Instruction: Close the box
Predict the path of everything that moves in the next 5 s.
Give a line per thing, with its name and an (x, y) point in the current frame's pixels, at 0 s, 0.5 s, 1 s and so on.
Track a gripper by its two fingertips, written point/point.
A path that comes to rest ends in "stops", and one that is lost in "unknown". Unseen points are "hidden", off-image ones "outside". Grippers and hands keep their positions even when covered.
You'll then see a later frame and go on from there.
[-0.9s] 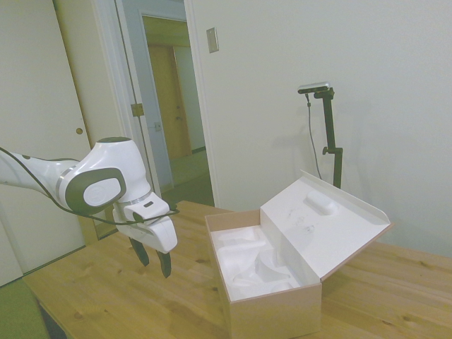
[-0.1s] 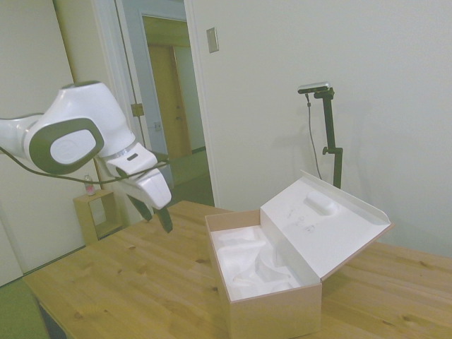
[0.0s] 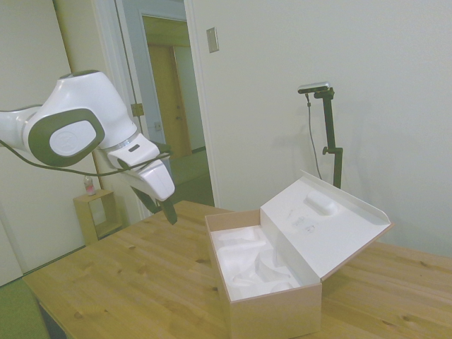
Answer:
gripper: (173, 222)/(155, 212) (218, 188)/(199, 177) (264, 159)/(242, 150) (284, 152)/(262, 144) (344, 144)/(318, 136) (379, 166)/(350, 157) (403, 201)/(371, 187) (395, 204)/(364, 190) (401, 201)/(370, 188) (364, 210)/(342, 197) (348, 205)/(325, 189)

